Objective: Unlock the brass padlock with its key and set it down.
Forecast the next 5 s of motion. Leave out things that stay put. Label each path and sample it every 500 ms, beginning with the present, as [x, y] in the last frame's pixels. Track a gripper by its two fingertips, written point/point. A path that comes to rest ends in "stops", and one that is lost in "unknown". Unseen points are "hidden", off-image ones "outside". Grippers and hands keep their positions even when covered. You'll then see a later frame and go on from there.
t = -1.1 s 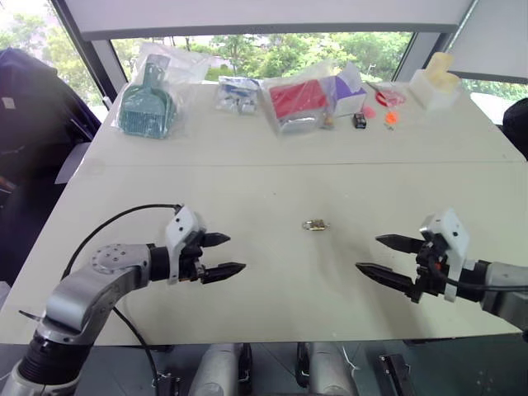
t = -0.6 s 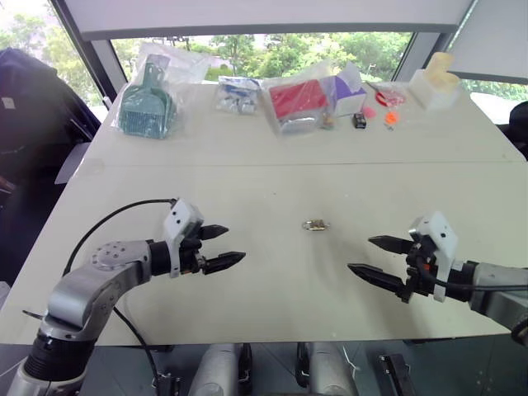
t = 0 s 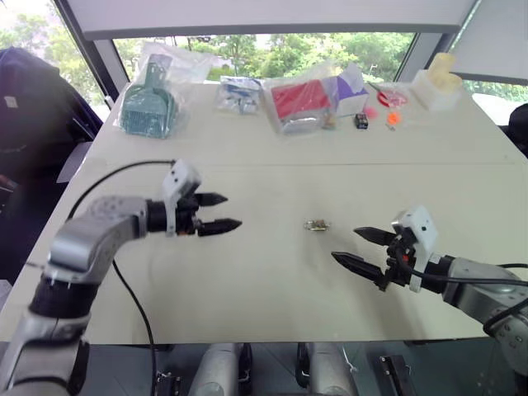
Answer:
brass padlock: [316, 225] [321, 227] [321, 227] [319, 222] [317, 209] [315, 195] [314, 189] [314, 184] [317, 178] [322, 175] [323, 180]
small silver key: [328, 225] [334, 227] [333, 228] [332, 223] [331, 208] [330, 194] [329, 187] [330, 182] [333, 175] [339, 174] [341, 178]
left gripper: [229, 199]/[243, 223] [299, 197]/[303, 226] [327, 218]/[329, 239] [326, 217]/[329, 228] [325, 203]/[328, 215] [324, 189]/[326, 202] [323, 182]/[325, 196] [325, 176]/[325, 190] [327, 169]/[327, 182] [333, 166]/[331, 184] [336, 166]/[331, 190]
right gripper: [353, 230]/[331, 253] [382, 232]/[351, 247] [384, 227]/[350, 238] [374, 219]/[345, 230] [355, 204]/[338, 213] [336, 188]/[332, 196] [329, 182]/[329, 189] [330, 178]/[330, 185] [340, 175]/[334, 179] [340, 176]/[330, 178] [325, 178]/[320, 182]

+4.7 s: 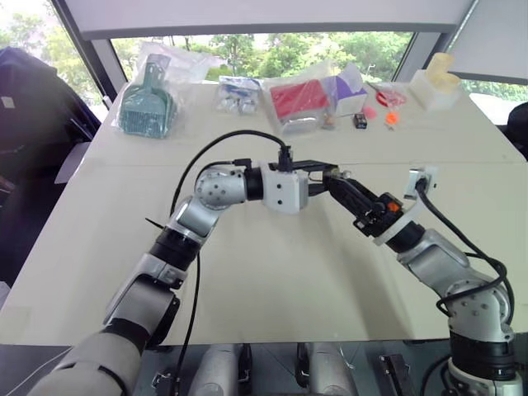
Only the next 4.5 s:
brass padlock: [327, 175] [321, 183] [320, 186] [317, 186] [315, 187] [314, 188] [312, 189] [309, 192] [305, 196] [307, 212]
small silver key: [345, 174] [339, 181] [337, 183] [333, 184] [331, 185] [330, 186] [329, 187] [326, 191] [322, 196] [323, 212]
left gripper: [338, 166]/[334, 186] [334, 166]/[329, 193] [303, 153]/[312, 191] [305, 150]/[313, 188] [305, 152]/[312, 189] [303, 149]/[311, 186] [299, 160]/[306, 195] [290, 164]/[298, 196] [279, 164]/[288, 195] [258, 182]/[266, 210]
right gripper: [328, 176]/[323, 179] [323, 179]/[318, 184] [323, 181]/[320, 186] [318, 181]/[317, 187] [316, 183]/[315, 189] [315, 184]/[314, 189] [314, 184]/[313, 190] [311, 188]/[310, 194] [307, 193]/[307, 198] [309, 210]/[308, 215]

